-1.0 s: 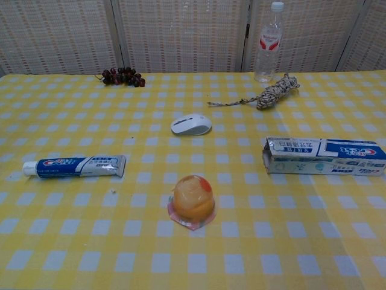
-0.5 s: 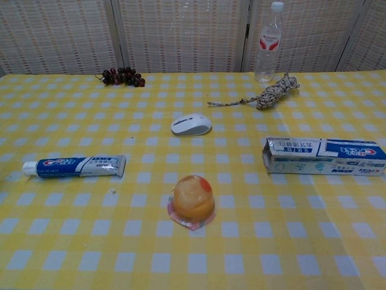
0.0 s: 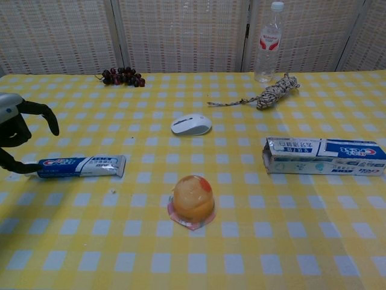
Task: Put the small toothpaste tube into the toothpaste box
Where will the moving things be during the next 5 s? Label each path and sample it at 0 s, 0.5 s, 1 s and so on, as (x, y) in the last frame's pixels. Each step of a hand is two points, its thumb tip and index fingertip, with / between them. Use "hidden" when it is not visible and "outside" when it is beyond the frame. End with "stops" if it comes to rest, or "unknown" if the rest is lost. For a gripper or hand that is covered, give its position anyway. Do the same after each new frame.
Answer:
blue and white toothpaste tube: (75, 167) (75, 167) (75, 167) (77, 165) (86, 159) (110, 128) (108, 103) (105, 93) (104, 88) (97, 76) (92, 24)
blue and white toothpaste box: (324, 156) (324, 156) (324, 156) (324, 156) (324, 156) (324, 156) (324, 156) (324, 156) (324, 156) (324, 155) (308, 133)
left robot hand: (42, 167)/(57, 135) (96, 170)/(112, 142) (97, 174)/(111, 150) (97, 174)/(108, 152) (106, 161)/(110, 142) (114, 119)/(111, 93) (107, 88)/(96, 58) (100, 78)/(86, 47) (98, 73)/(82, 42) (91, 59)/(74, 32) (77, 0)/(60, 0)
right robot hand: outside outside outside outside outside outside (379, 165)/(354, 115) (346, 171)/(320, 125) (330, 170)/(313, 138) (322, 166)/(314, 134) (310, 150)/(309, 115)

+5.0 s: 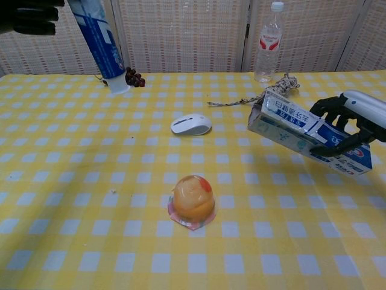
blue and white toothpaste tube: (92, 24) (116, 0) (145, 0) (190, 0) (202, 0) (210, 0) (224, 56) (230, 82) (245, 83) (286, 113) (312, 146)
blue and white toothpaste box: (308, 133) (274, 112) (247, 111) (236, 101) (230, 97) (231, 86) (229, 74) (229, 74) (242, 74) (280, 108) (308, 144)
left robot hand: (77, 0)/(60, 0) outside outside outside outside outside outside outside outside (68, 73)/(90, 3) (20, 95)/(36, 31)
right robot hand: (310, 150)/(309, 115) (276, 138)/(288, 98) (249, 136)/(262, 98) (236, 129)/(252, 91) (230, 125)/(246, 88) (229, 114)/(247, 78) (226, 101)/(247, 66) (225, 100)/(248, 64) (241, 102)/(259, 60) (286, 132)/(291, 88) (311, 159)/(305, 123)

